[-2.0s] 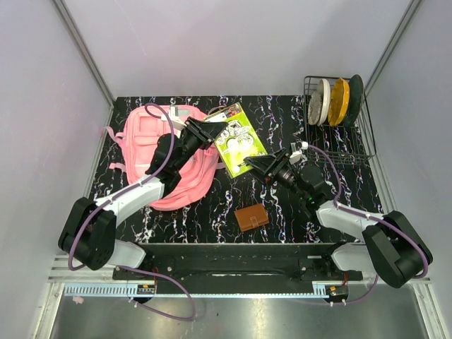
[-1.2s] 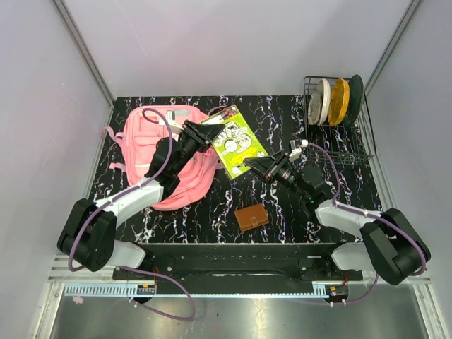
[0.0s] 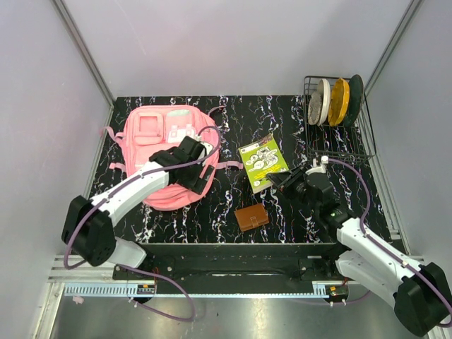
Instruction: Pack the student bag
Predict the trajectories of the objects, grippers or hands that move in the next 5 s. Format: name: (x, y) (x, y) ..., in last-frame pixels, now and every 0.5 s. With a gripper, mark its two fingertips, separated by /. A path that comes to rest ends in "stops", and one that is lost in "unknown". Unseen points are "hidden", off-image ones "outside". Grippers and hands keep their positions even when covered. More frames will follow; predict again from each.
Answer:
pink backpack: (170, 155) (170, 155) (170, 155) (170, 155) (170, 155) (180, 162) (191, 167) (195, 168) (200, 169) (204, 170) (208, 172)
green book: (264, 163) (265, 164) (265, 164) (265, 164) (266, 164) (264, 169) (261, 175) (255, 178) (243, 174) (233, 170) (222, 157)
robot's left gripper: (182, 180)/(200, 189) (181, 182)/(192, 189) (190, 180)/(198, 186) (188, 182)/(198, 189) (191, 186)/(191, 186) (199, 161)/(199, 161) (219, 144)/(219, 144) (222, 140)/(222, 140) (228, 136)/(228, 136) (232, 134)/(232, 134) (234, 135)/(234, 135)
robot's right gripper: (268, 175)/(270, 178) (269, 176)/(271, 179) (269, 176)/(271, 179) (270, 176)/(272, 179) (271, 175)/(272, 178) (271, 177)/(272, 180) (268, 185)/(270, 187) (267, 191)/(268, 194) (253, 182)/(255, 185) (242, 178)/(244, 181) (217, 162)/(219, 165)

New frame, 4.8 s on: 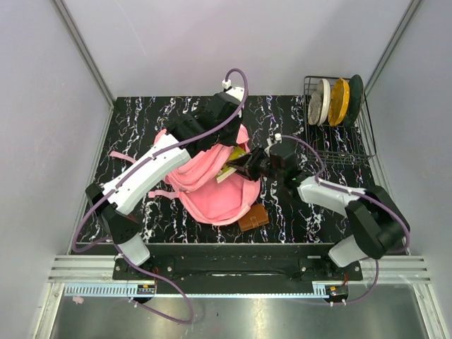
pink backpack: (208, 172) (208, 172) (208, 172) (208, 172) (209, 169) (209, 168) (209, 168) (209, 168) (211, 162) (208, 154) (206, 151)
robot's left gripper: (234, 135)/(234, 135) (234, 135)/(234, 135) (231, 137)/(231, 137) (230, 137)/(230, 137) (224, 131)/(243, 136) (190, 141)/(218, 144) (172, 186)/(197, 182) (170, 198)/(195, 194) (178, 193)/(202, 189) (181, 186)/(205, 183) (177, 184)/(200, 179)
robot's right gripper: (228, 164)/(230, 167) (210, 160)/(212, 162) (208, 159)/(217, 168) (222, 167)/(234, 175) (248, 175)/(260, 182) (246, 191)/(261, 199) (239, 193)/(250, 198) (239, 195)/(246, 197) (250, 177)/(250, 177) (250, 152)/(250, 152) (249, 153)/(263, 156)

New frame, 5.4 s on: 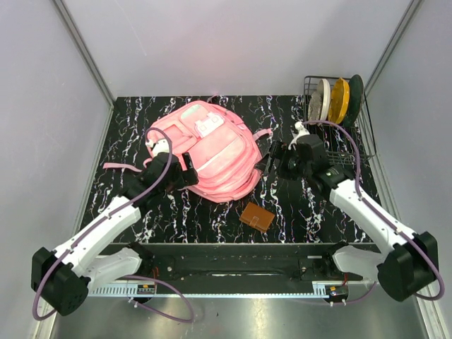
pink backpack: (206, 151) (206, 151) (206, 151) (206, 151) (206, 151) (208, 151) (210, 151) (213, 152) (215, 152) stops
robot's left gripper: (172, 178)/(195, 173) (162, 176)/(185, 166) (160, 180)/(179, 168) (168, 181)/(186, 170) (181, 171)/(185, 168) (187, 165)/(187, 165) (189, 162)/(189, 162) (197, 166)/(197, 166) (204, 166)/(205, 165) stops
robot's right gripper: (256, 166)/(274, 170) (263, 167)/(283, 167) (238, 185)/(257, 184) (220, 202)/(239, 200) (207, 206)/(226, 205) (199, 198)/(218, 199) (211, 180)/(224, 183) (224, 185)/(242, 187) (213, 201)/(227, 200) (209, 186)/(220, 187) (216, 183)/(223, 184)

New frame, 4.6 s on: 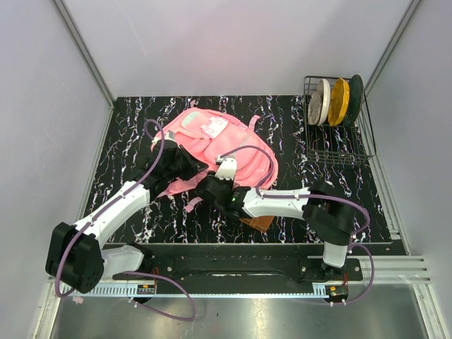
pink backpack: (216, 152) (217, 152) (216, 152) (214, 153) (214, 156) (212, 157) (210, 157) (210, 157) (198, 159) (191, 161) (186, 162)
robot's left gripper: (207, 166)/(207, 166) (207, 165)/(207, 165) (206, 165)/(206, 165) (200, 168)/(200, 168) (184, 171)/(195, 165) (196, 192)/(213, 186) (206, 203)/(221, 192) (221, 189)/(222, 189) (195, 190)/(196, 189) (180, 192)/(181, 191) (176, 194)/(178, 192)
robot's right gripper: (210, 185)/(221, 186) (220, 183)/(223, 183) (223, 184)/(223, 184) (238, 195)/(238, 195) (243, 197)/(243, 197) (240, 202)/(240, 202) (238, 202)/(238, 202) (238, 204)/(238, 204) (234, 201)/(234, 201) (228, 203)/(228, 203) (226, 199)/(226, 199)

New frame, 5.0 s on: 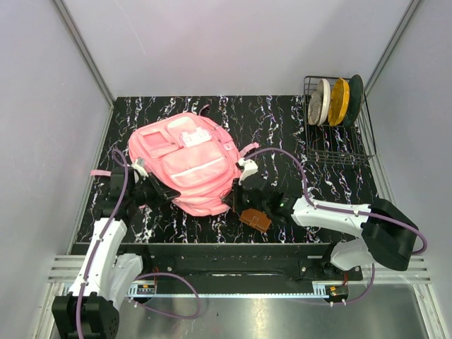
pink backpack: (186, 162) (193, 164) (194, 164) (194, 164) (194, 164) (196, 160) stops
robot's left gripper: (176, 194)/(177, 193) (161, 185)/(176, 176) (203, 178)/(222, 183) (204, 208)/(225, 209) (203, 210)/(220, 199) (201, 192)/(201, 192) (183, 184)/(183, 183) (176, 185)/(177, 184) (166, 181)/(180, 172) (185, 209)/(197, 198) (198, 205)/(207, 196)
robot's right gripper: (227, 199)/(227, 199) (243, 201)/(243, 201) (242, 199)/(242, 199) (245, 199)/(245, 199) (244, 200)/(244, 200) (240, 204)/(240, 204) (230, 204)/(230, 204) (237, 199)/(237, 199) (241, 199)/(241, 199) (241, 199)/(241, 199) (237, 203)/(237, 203)

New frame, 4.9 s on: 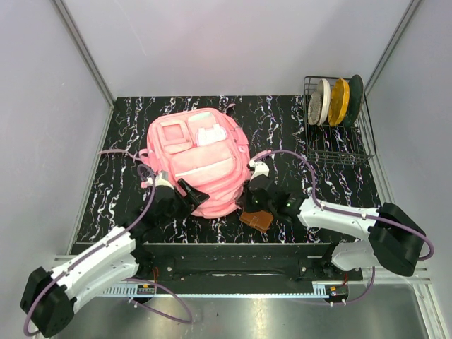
pink backpack: (199, 160) (193, 166) (189, 169) (188, 169) (188, 169) (188, 169) (195, 169) (215, 168) stops
robot's left gripper: (196, 206)/(207, 196) (190, 198)/(190, 197) (163, 203)/(164, 202) (162, 201)/(162, 201) (162, 202)/(162, 202) (163, 202)/(164, 202) (172, 200)/(173, 199) (181, 197)/(182, 197) (181, 204)/(197, 199) (172, 182)/(193, 178) (176, 167)/(199, 166)
robot's right gripper: (238, 202)/(238, 202) (236, 201)/(236, 201) (238, 198)/(238, 198) (241, 191)/(241, 191) (242, 180)/(242, 180) (241, 171)/(241, 171) (251, 167)/(251, 167) (266, 177)/(267, 178) (259, 175)/(277, 179) (263, 173)/(283, 178) (253, 172)/(266, 177)

